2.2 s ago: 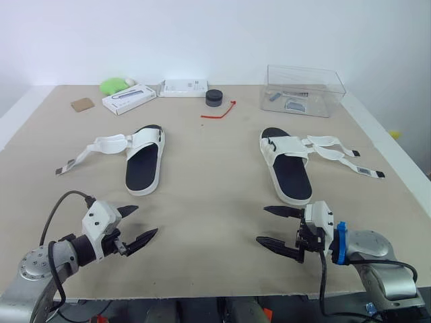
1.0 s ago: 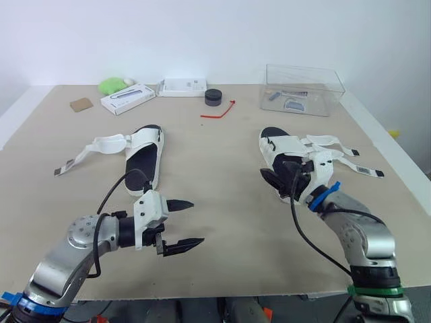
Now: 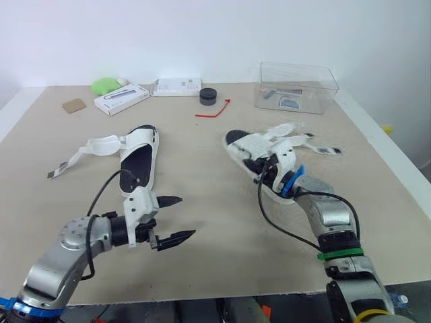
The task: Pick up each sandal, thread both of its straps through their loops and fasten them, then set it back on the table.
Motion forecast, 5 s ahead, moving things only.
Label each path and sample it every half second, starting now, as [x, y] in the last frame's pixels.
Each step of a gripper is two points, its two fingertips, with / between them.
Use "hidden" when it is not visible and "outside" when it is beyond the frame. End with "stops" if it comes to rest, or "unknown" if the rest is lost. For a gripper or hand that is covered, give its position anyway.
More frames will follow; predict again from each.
white sandal with black insole: [265, 160] [231, 214] [226, 208] [225, 207] [225, 207] [225, 207] [225, 207] [225, 207] [225, 207] [225, 206] [222, 203]
left gripper: [183, 199]/[196, 230] [169, 205]/[179, 240] [169, 205]/[180, 238] [172, 205]/[182, 238] [175, 204]/[181, 225] [178, 206]/[181, 216] [181, 208]/[183, 216] [184, 211]/[185, 215] [185, 212]/[187, 216] stops
right gripper: [252, 159]/[243, 161] [242, 223]/[235, 236] [233, 219]/[227, 230] [239, 208]/[233, 234] [244, 185]/[240, 212] [237, 167]/[235, 184] [227, 157]/[225, 166] [216, 146]/[215, 148] [212, 156]/[211, 158] [217, 190]/[219, 193] [216, 175]/[218, 177]

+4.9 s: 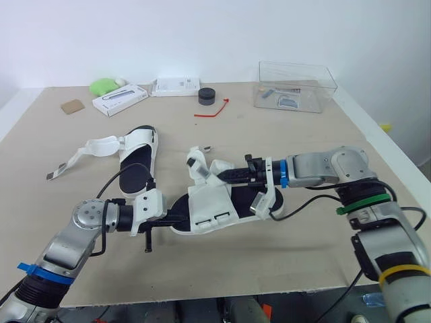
right gripper: [217, 176]/[218, 178] [214, 173]/[215, 175] [218, 179]/[219, 181] [218, 178]/[220, 180] [222, 167]/[220, 172] [223, 163]/[222, 188] [220, 180]/[226, 220] [214, 190]/[219, 225] [216, 195]/[214, 215] [216, 197]/[214, 206] [213, 180]/[214, 188]

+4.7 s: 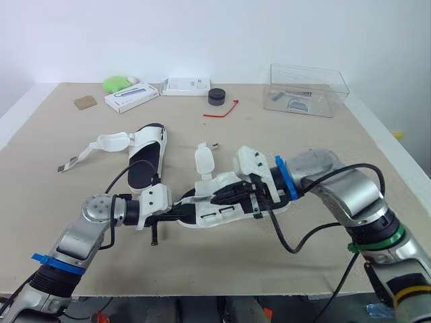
right gripper: [213, 194]/[210, 202] [213, 172]/[216, 178] [221, 196]/[224, 201] [234, 208]/[236, 217] [248, 219]/[249, 233] [261, 231]/[261, 248] [258, 247]/[256, 259] [250, 240]/[249, 243] [226, 176]/[226, 178] [226, 187]/[226, 189] [225, 191]/[224, 193]

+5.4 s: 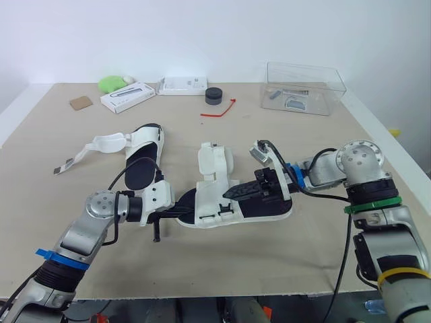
right gripper: [224, 194]/[223, 196] [223, 196]/[222, 198] [225, 198]/[224, 200] [224, 202]/[223, 204] [223, 206]/[223, 208] [221, 198]/[220, 200] [220, 189]/[219, 191] [222, 190]/[221, 192] [221, 197]/[220, 199] [220, 200]/[219, 202] [218, 184]/[217, 186]

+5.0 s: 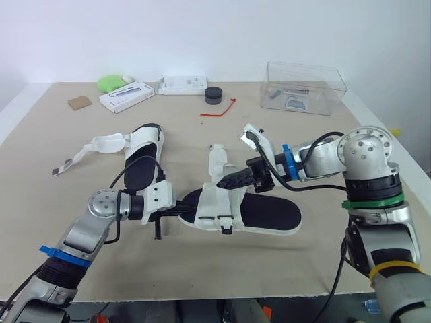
white sandal with black insole: [234, 207] [236, 208] [237, 210] [236, 208] [234, 203] [232, 198] [231, 197] [235, 203] [237, 207] [235, 203] [229, 191]
right gripper: [218, 184]/[217, 186] [222, 192]/[221, 195] [226, 200]/[224, 204] [240, 188]/[236, 202] [240, 185]/[239, 196] [240, 182]/[242, 189] [247, 180]/[249, 192] [259, 191]/[262, 211] [250, 212]/[253, 230] [234, 228]/[231, 245] [224, 223]/[221, 229]

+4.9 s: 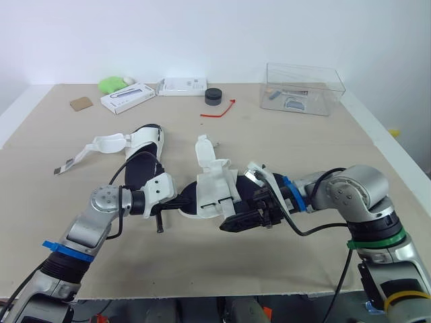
right gripper: [223, 221]/[220, 228] [228, 229]/[226, 233] [242, 258]/[241, 262] [255, 236]/[255, 255] [233, 204]/[240, 228] [234, 209]/[242, 228] [236, 214]/[243, 229] [237, 219]/[245, 229] [229, 222]/[235, 228] [223, 207]/[226, 211] [218, 185]/[218, 190]

